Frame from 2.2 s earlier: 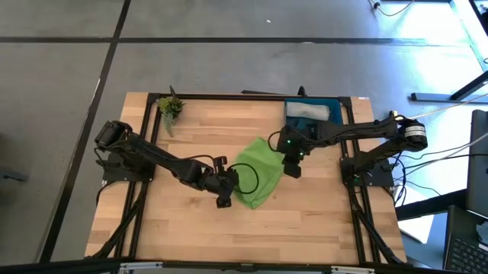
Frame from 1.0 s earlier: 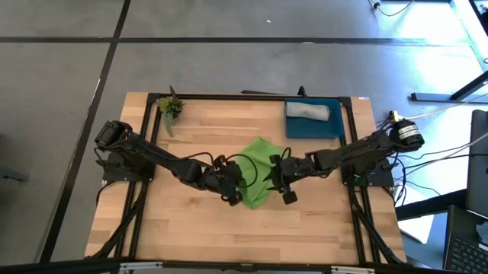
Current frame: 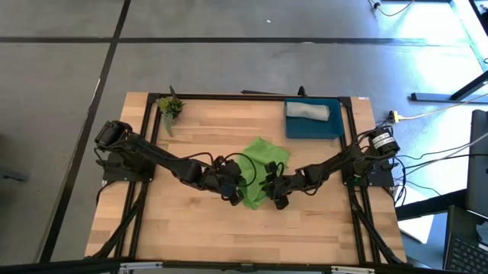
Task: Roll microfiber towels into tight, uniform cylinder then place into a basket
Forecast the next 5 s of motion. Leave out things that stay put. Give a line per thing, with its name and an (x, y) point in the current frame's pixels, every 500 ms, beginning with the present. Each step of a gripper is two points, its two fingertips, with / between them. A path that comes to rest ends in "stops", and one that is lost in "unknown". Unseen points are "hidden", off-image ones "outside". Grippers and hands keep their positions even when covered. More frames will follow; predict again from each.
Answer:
robot's left gripper: (244, 179)/(244, 179) (236, 180)/(236, 180) (235, 188)/(235, 188) (236, 194)/(237, 197) (241, 190)/(242, 194) (243, 184)/(244, 188) (242, 191)/(242, 195) stops
robot's right gripper: (261, 189)/(259, 184) (265, 191)/(265, 190) (268, 194)/(267, 192) (269, 197)/(266, 189) (265, 185)/(263, 175) (262, 158)/(262, 150) (262, 149)/(263, 140) (259, 150)/(260, 142) (259, 158)/(259, 149) (257, 151)/(257, 142) (265, 177)/(261, 168)

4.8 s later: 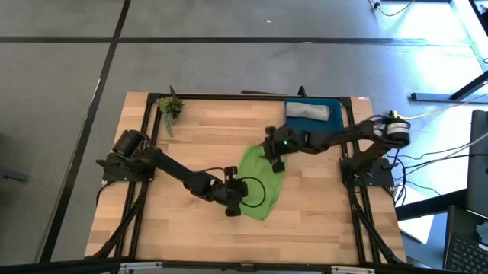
green microfiber towel: (261, 180) (258, 181) (258, 181) (257, 177) (257, 169) (259, 159) (260, 150) (264, 147) stops
robot's left gripper: (247, 188)/(247, 192) (239, 197)/(239, 201) (238, 201)/(238, 206) (238, 202)/(238, 206) (237, 202)/(237, 206) (237, 201)/(237, 206) (238, 201)/(238, 205) (239, 197)/(239, 202) (239, 197)/(240, 202) (243, 185)/(243, 190) (256, 160)/(257, 164)
robot's right gripper: (258, 155)/(257, 146) (273, 210)/(266, 202) (267, 216)/(262, 209) (264, 208)/(263, 207) (260, 187)/(260, 187) (261, 160)/(261, 160) (265, 147)/(265, 147) (276, 137)/(276, 137) (276, 138)/(278, 134) (274, 143)/(279, 135) (280, 153)/(283, 144)

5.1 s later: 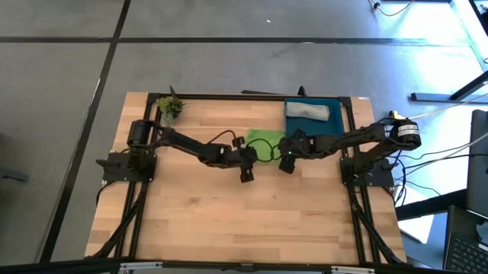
green microfiber towel: (266, 147) (266, 157) (264, 178) (262, 188) (261, 189) (261, 189) (261, 189) (261, 189) (261, 188) (264, 186) (265, 184)
robot's left gripper: (255, 158)/(256, 162) (248, 173)/(248, 177) (243, 198)/(243, 202) (243, 201)/(242, 205) (241, 200)/(241, 205) (241, 203)/(240, 208) (241, 200)/(241, 206) (241, 201)/(240, 206) (241, 202)/(241, 202) (249, 186)/(249, 186) (248, 180)/(248, 180)
robot's right gripper: (281, 154)/(284, 145) (284, 169)/(286, 160) (285, 193)/(285, 184) (284, 208)/(282, 198) (280, 213)/(277, 203) (280, 212)/(277, 203) (279, 212)/(277, 202) (279, 210)/(277, 202) (278, 205)/(278, 205) stops

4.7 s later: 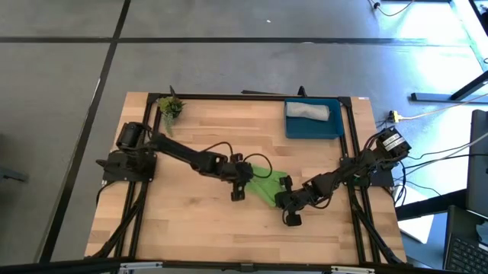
green microfiber towel: (265, 185) (265, 183) (265, 182) (264, 179) (263, 176) (261, 175) stops
robot's left gripper: (250, 181)/(250, 181) (248, 181)/(248, 181) (247, 182)/(247, 182) (246, 182)/(246, 182) (245, 185)/(245, 185) (244, 184)/(244, 184) (242, 180)/(242, 180) (242, 177)/(242, 181) (242, 170)/(242, 174) (243, 181)/(243, 185) (245, 176)/(245, 180)
robot's right gripper: (278, 205)/(278, 205) (279, 204)/(279, 203) (274, 197)/(274, 197) (277, 185)/(278, 184) (276, 174)/(276, 174) stops

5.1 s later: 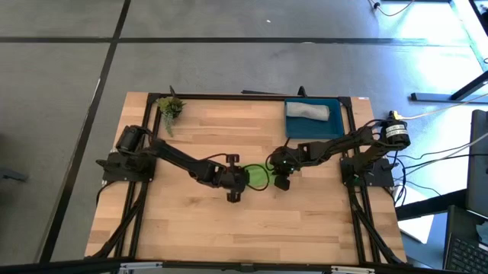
robot's right gripper: (274, 174)/(274, 173) (273, 174)/(274, 172) (273, 173)/(274, 167) (274, 178)/(272, 171) (273, 180)/(272, 173) (273, 180)/(272, 173) (273, 180)/(272, 173) (273, 179)/(272, 172) (268, 183)/(265, 165) (261, 182)/(258, 164) (260, 184)/(256, 167)

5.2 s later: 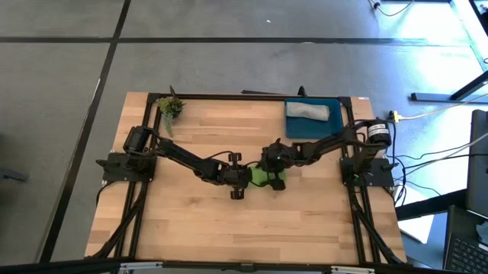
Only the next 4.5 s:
robot's left gripper: (247, 173)/(248, 177) (247, 173)/(248, 177) (247, 173)/(248, 177) (247, 173)/(248, 177) (248, 173)/(248, 177) (248, 173)/(248, 177) (248, 173)/(249, 177) (248, 171)/(249, 176) (248, 173)/(248, 179) (236, 175)/(237, 180)
robot's right gripper: (261, 185)/(256, 168) (262, 186)/(257, 169) (262, 189)/(257, 172) (262, 189)/(257, 172) (261, 185)/(258, 175) (259, 180)/(259, 179) (259, 180)/(259, 179) (259, 180)/(259, 179) (259, 180)/(259, 179) (265, 166)/(265, 165)

